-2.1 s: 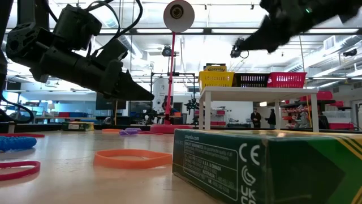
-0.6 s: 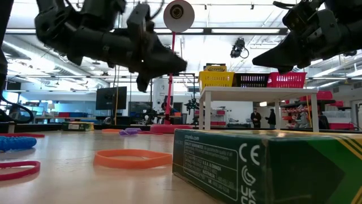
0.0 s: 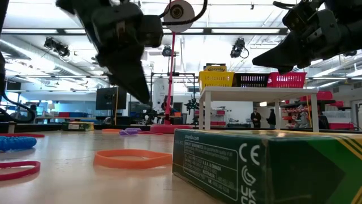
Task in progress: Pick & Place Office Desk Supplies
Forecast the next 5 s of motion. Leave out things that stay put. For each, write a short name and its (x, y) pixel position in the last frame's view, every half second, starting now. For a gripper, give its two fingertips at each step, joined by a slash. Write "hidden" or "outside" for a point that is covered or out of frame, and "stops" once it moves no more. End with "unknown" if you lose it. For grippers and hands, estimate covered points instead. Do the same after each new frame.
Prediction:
thin red wire: (18, 135) (18, 135) (18, 135) (18, 135) (18, 135) (18, 135) (58, 127) (143, 109) (182, 101) (204, 98) (217, 99)
robot's left gripper: (145, 102)/(146, 99) (62, 117)/(60, 117) outside outside outside (17, 137)/(15, 138) (75, 116)/(75, 116) (154, 77)/(154, 77) (180, 78)/(180, 78) (212, 77)/(212, 77) (216, 72)/(216, 72)
robot's right gripper: (253, 61)/(253, 61) (253, 61)/(253, 61) (253, 61)/(253, 61) (253, 61)/(253, 61) (253, 61)/(253, 61) (253, 61)/(253, 61) (253, 61)/(253, 61) (254, 62)/(253, 62) (252, 54)/(252, 55) (240, 82)/(239, 84) (210, 84)/(213, 90)

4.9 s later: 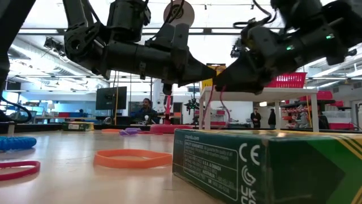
thin red wire: (217, 99) (218, 100) (231, 91) (242, 55) (240, 38) (243, 53) (245, 66) hidden hidden hidden hidden
robot's left gripper: (216, 74)/(216, 73) (215, 62)/(217, 59) (181, 66)/(182, 60) (172, 78)/(175, 74) (172, 79)/(175, 74) (172, 79)/(175, 75) (172, 79)/(175, 75) (173, 77)/(176, 72) (177, 75)/(181, 69) (184, 76)/(184, 75) (161, 100)/(162, 99)
robot's right gripper: (213, 82)/(215, 88) (209, 80)/(209, 81) (217, 73)/(217, 73) (232, 35)/(232, 35) (233, 21)/(233, 21) (240, 42)/(240, 42) (235, 65)/(236, 65) (240, 60)/(247, 61) (242, 40)/(243, 40) (264, 48)/(264, 48) (281, 73)/(281, 73)

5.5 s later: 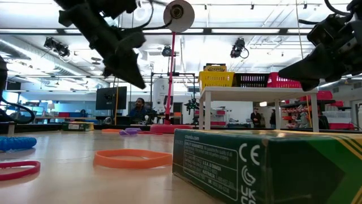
yellow and green crayon box: (78, 126) (78, 126) (78, 126) (80, 127) (83, 127) (85, 127) (82, 126) (110, 102) (171, 84) (194, 83) (206, 86)
robot's left gripper: (144, 88)/(144, 88) (116, 102)/(118, 102) (96, 109)/(104, 110) (85, 123)/(94, 126) (78, 122)/(78, 122) (83, 120)/(88, 122) (75, 124)/(75, 124) (92, 98)/(92, 98) (173, 79)/(174, 79) (204, 101)/(204, 101) (207, 98)/(208, 98)
robot's right gripper: (279, 73)/(278, 74) (279, 72)/(278, 73) (279, 71)/(278, 72) (279, 71)/(278, 72) (279, 71)/(278, 72) (279, 71)/(278, 72) (279, 71)/(278, 72) (279, 71)/(278, 72) (272, 65)/(271, 67) (242, 57)/(244, 65) (214, 64)/(221, 80)

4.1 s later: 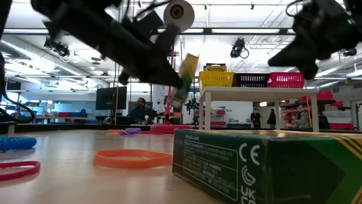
yellow and green crayon box: (184, 80) (197, 83) (209, 86) (216, 74) (218, 39) (219, 46) (218, 62) (217, 68) (216, 74) stops
robot's left gripper: (182, 84)/(182, 84) (206, 100)/(207, 101) (207, 98)/(208, 98) (207, 96)/(208, 97) (184, 78)/(191, 80) (179, 67)/(179, 67) (178, 72)/(178, 72) stops
robot's right gripper: (268, 62)/(268, 64) (236, 61)/(240, 72) (211, 66)/(218, 81) (212, 74)/(215, 79) (226, 30)/(226, 34) (225, 34)/(225, 35) (222, 60)/(221, 60) (221, 67)/(219, 66) (220, 66)/(219, 63) (217, 62)/(218, 58) (221, 60)/(223, 54)

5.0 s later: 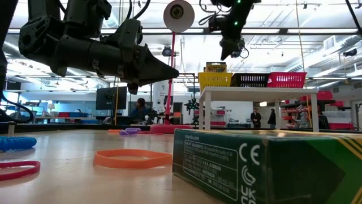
thin tan wire: hidden hidden hidden hidden hidden hidden hidden hidden (304, 67) (260, 22) hidden
robot's right gripper: (221, 60)/(223, 54) (233, 37)/(233, 37) (269, 68)/(269, 69) outside/(344, 132) outside/(348, 153) (350, 142)/(349, 142) (357, 137)/(340, 135) (353, 154)/(349, 153) (297, 59)/(297, 59) (249, 8)/(249, 8) (244, 31)/(244, 31)

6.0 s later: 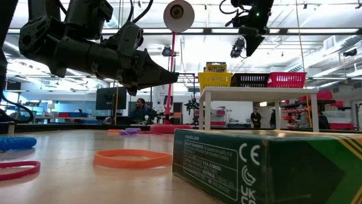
blue coiled ring: (14, 143) (14, 143) (14, 143) (14, 143) (14, 143) (15, 143) (56, 127) (174, 96) (232, 95) (244, 97) (245, 97)
robot's left gripper: (177, 80)/(177, 79) (177, 80)/(177, 79) (178, 76)/(178, 75) (171, 65)/(171, 64) (93, 89)/(92, 85) (37, 130)/(24, 130) (41, 139)/(36, 140) (176, 91)/(176, 91) (228, 98)/(229, 97) (237, 98)/(238, 98) (239, 97)/(240, 97)
robot's right gripper: (247, 57)/(249, 56) (247, 35)/(247, 35) (254, 55)/(254, 55) (280, 49)/(279, 50) (279, 49)/(278, 49) (279, 50)/(279, 51) (280, 51)/(279, 51) (277, 67)/(277, 68) (272, 80)/(271, 85) (256, 81)/(257, 88) (240, 94)/(241, 95)

